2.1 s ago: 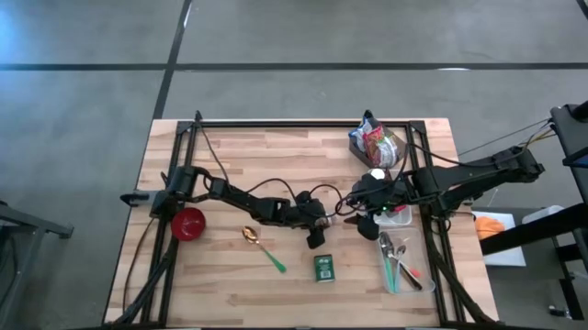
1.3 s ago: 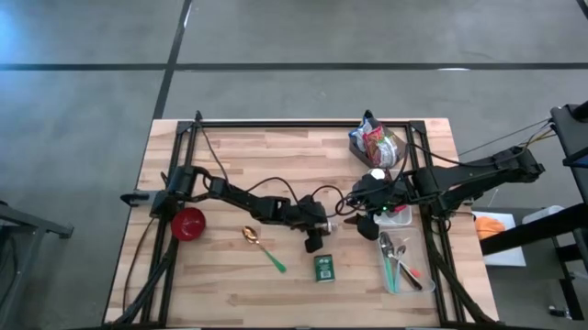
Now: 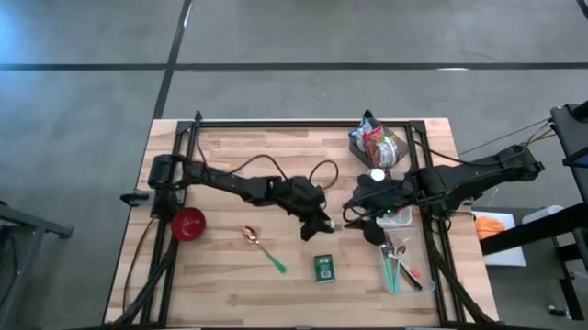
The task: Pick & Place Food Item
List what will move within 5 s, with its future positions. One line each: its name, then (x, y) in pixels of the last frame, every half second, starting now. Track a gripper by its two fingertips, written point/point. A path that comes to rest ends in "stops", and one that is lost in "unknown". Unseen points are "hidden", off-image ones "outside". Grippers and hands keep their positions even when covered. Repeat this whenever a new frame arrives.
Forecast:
small glass spice shaker: (332, 225) (334, 209) (332, 209) (332, 208) (332, 209) (332, 210) (334, 208) (345, 204) (371, 201) (380, 205) (377, 210)
robot's left gripper: (331, 224)/(331, 231) (333, 209)/(332, 214) (332, 207)/(329, 212) (332, 206)/(328, 211) (332, 205)/(328, 211) (332, 206)/(328, 211) (333, 204)/(329, 210) (334, 193)/(332, 201) (326, 187)/(327, 194) (316, 186)/(316, 196) (311, 186)/(311, 195)
robot's right gripper: (344, 227)/(343, 209) (343, 224)/(339, 203) (331, 218)/(329, 198) (330, 218)/(327, 197) (328, 215)/(326, 201) (328, 217)/(326, 204) (327, 217)/(326, 203) (340, 213)/(340, 200) (374, 209)/(377, 198) (383, 220)/(384, 209) (383, 215)/(386, 205)

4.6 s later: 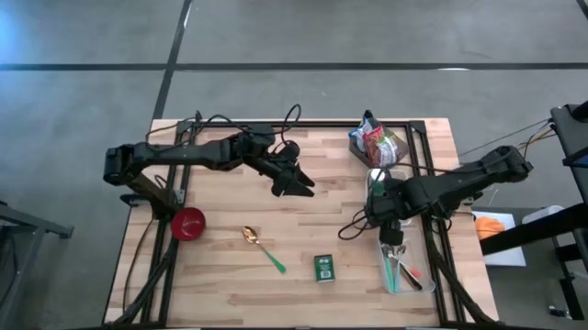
small glass spice shaker: (381, 206) (376, 211) (375, 212) (375, 214) (375, 215) (375, 216) (375, 216) (375, 218) (375, 218) (375, 218) hidden
robot's left gripper: (314, 186)/(313, 195) (311, 186)/(311, 196) (309, 187)/(310, 197) (309, 187)/(310, 197) (310, 187)/(310, 197) (310, 187)/(310, 197) (310, 187)/(310, 197) (307, 189)/(309, 199) (288, 200)/(294, 210) (269, 226)/(265, 245) (262, 240)/(253, 258)
robot's right gripper: (383, 221)/(385, 210) (382, 215)/(385, 205) (380, 215)/(382, 205) (381, 215)/(380, 204) (380, 218)/(378, 208) (378, 219)/(377, 208) (379, 222)/(377, 209) (379, 223)/(378, 210) (380, 226)/(382, 214) (375, 234)/(375, 221) (369, 239)/(370, 225)

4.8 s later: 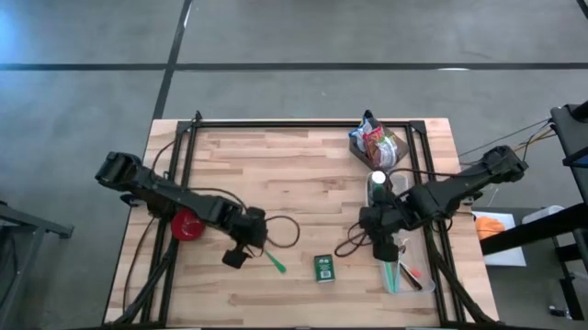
gold spoon with green handle: (263, 248) (263, 248) (274, 245) (286, 242) (304, 231) (315, 224) (318, 225) (319, 225) (324, 225) (352, 229) (378, 240)
robot's left gripper: (261, 235)/(252, 256) (262, 240)/(255, 255) (263, 246)/(260, 253) (268, 252)/(268, 252) (307, 233)/(307, 233) (315, 225)/(315, 225) (318, 227)/(318, 227) (320, 226)/(320, 226) (331, 212)/(330, 214) (338, 173)/(335, 183) (337, 168)/(334, 178)
robot's right gripper: (370, 238)/(370, 224) (367, 242)/(369, 228) (366, 241)/(368, 227) (363, 245)/(365, 230) (345, 238)/(344, 222) (335, 228)/(332, 213) (332, 225)/(329, 215) (330, 219)/(330, 219) (332, 225)/(332, 225) (360, 233)/(360, 233) (393, 256)/(393, 256)

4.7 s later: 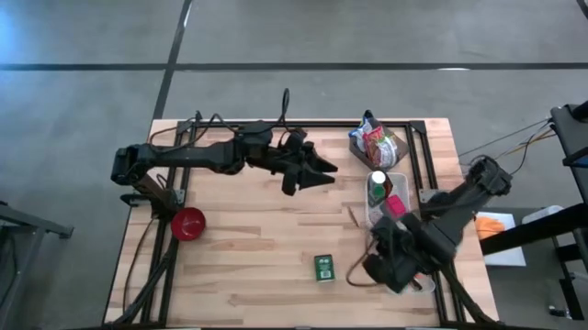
gold spoon with green handle: (366, 231) (387, 245) (399, 252) (400, 254) (399, 253) (398, 254) (396, 257) (395, 261) (394, 264) stops
robot's left gripper: (338, 170)/(334, 180) (337, 166)/(335, 175) (337, 165)/(335, 175) (336, 159)/(335, 166) (335, 162)/(335, 169) (334, 162)/(335, 169) (333, 164)/(335, 171) stops
robot's right gripper: (376, 242)/(376, 242) (401, 261)/(401, 261) (411, 259)/(411, 259) (412, 260)/(412, 260) (409, 259)/(409, 259) (409, 261)/(409, 260) (409, 262)/(409, 262) (405, 271)/(405, 271) (404, 277)/(404, 276) (401, 283)/(409, 273) (394, 273)/(398, 267)

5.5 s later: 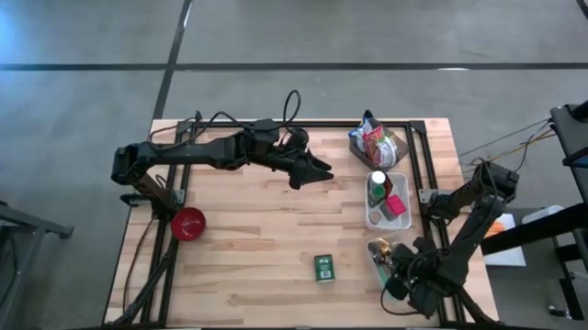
robot's left gripper: (331, 169)/(333, 177) (331, 169)/(333, 177) (321, 192)/(324, 203) (315, 218)/(320, 230) (319, 216)/(324, 229) (319, 216)/(324, 229) (319, 216)/(324, 229) (320, 216)/(324, 229) (320, 216)/(324, 229) (319, 217)/(324, 231) (310, 243)/(319, 254)
robot's right gripper: (394, 263)/(394, 263) (390, 268)/(390, 268) (390, 270)/(390, 270) (397, 269)/(401, 262) (394, 274)/(395, 272) (392, 277)/(392, 276) (393, 282)/(393, 282) (404, 279)/(404, 279) (408, 278)/(408, 278) (407, 282)/(407, 282) (390, 280)/(390, 279)

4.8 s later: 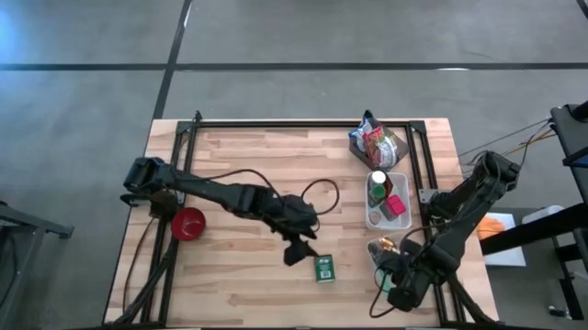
robot's left gripper: (316, 238)/(317, 254) (305, 247)/(317, 253) (271, 224)/(282, 236) (244, 209)/(251, 224) (244, 216)/(249, 229) stops
robot's right gripper: (394, 280)/(394, 280) (378, 275)/(381, 269) (334, 272)/(346, 266) (314, 272)/(329, 266) (318, 274)/(333, 270) (318, 274)/(332, 268) (316, 271)/(331, 266) (316, 272)/(331, 267) (317, 271)/(333, 268) (315, 270)/(330, 265) (317, 275)/(334, 269)

